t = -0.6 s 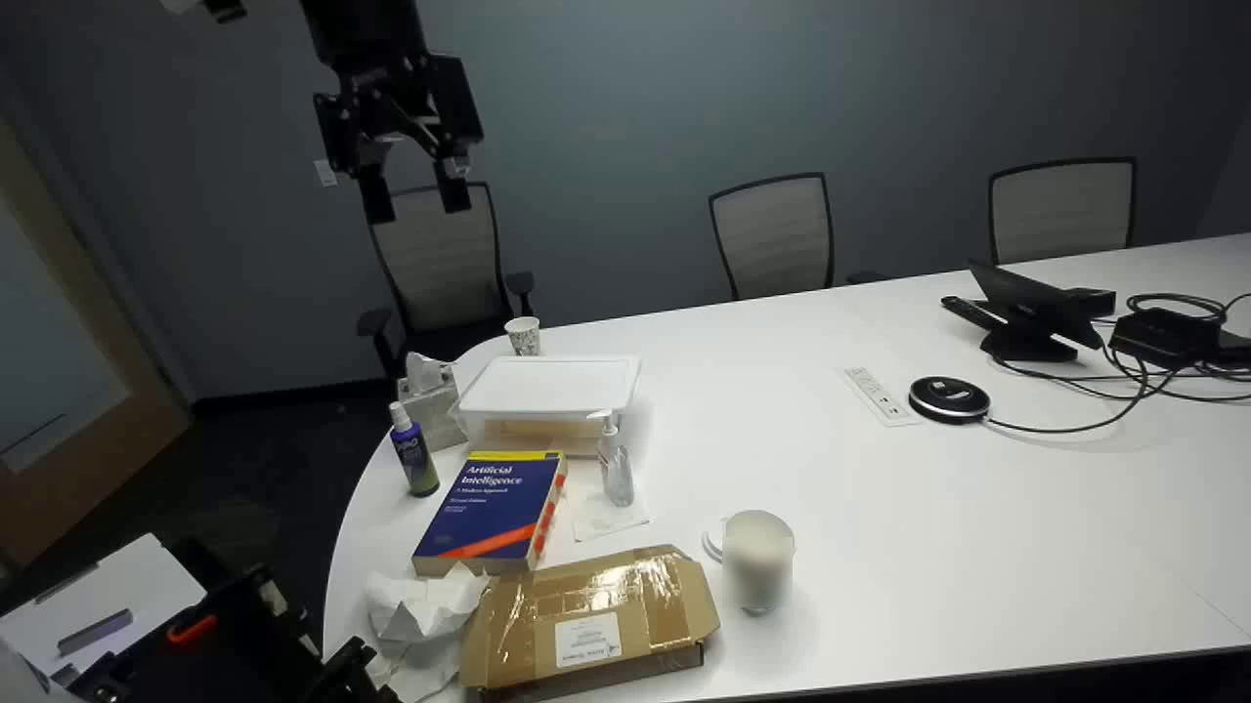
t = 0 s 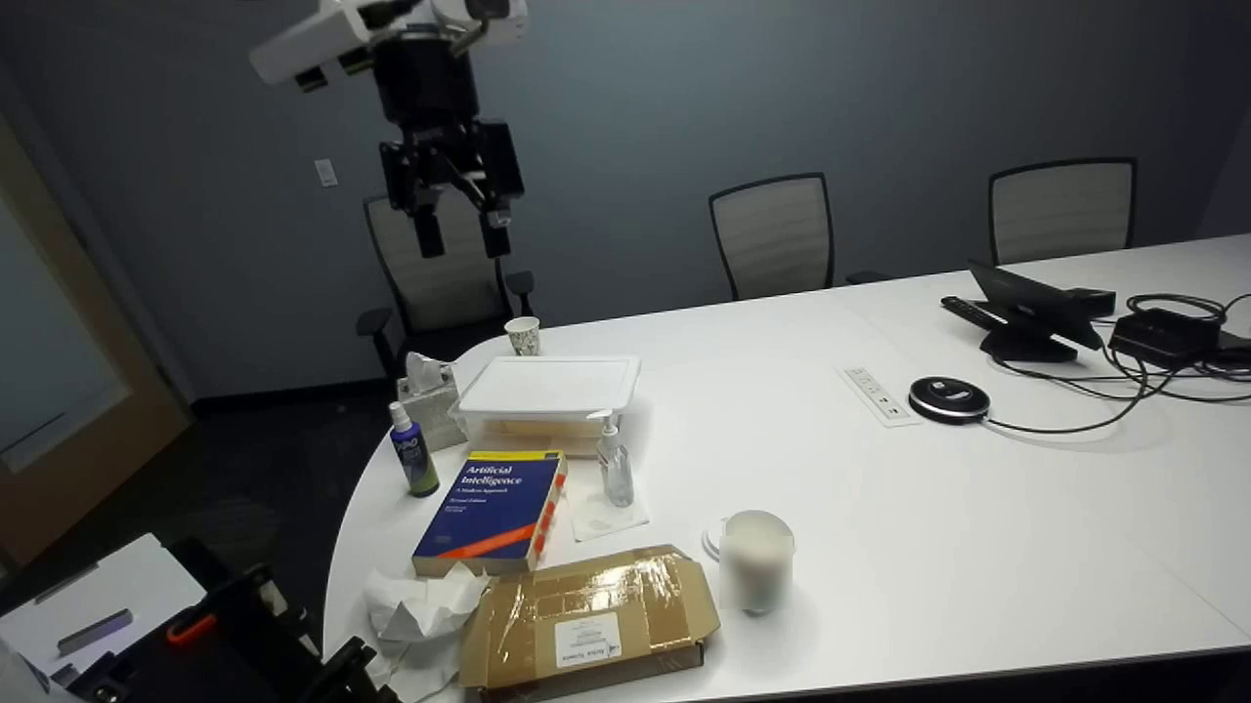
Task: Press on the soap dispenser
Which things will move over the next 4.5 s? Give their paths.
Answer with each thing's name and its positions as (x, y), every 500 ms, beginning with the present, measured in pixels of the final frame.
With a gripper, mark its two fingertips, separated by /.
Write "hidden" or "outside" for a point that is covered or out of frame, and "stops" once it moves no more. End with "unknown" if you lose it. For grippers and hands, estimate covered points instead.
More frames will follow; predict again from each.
gripper: (501, 255)/(440, 255) (586, 343)/(545, 328) (618, 388)/(589, 367) (615, 394)/(606, 385) (601, 402)/(601, 402) (601, 403)/(601, 403) (606, 411)/(606, 411) stops

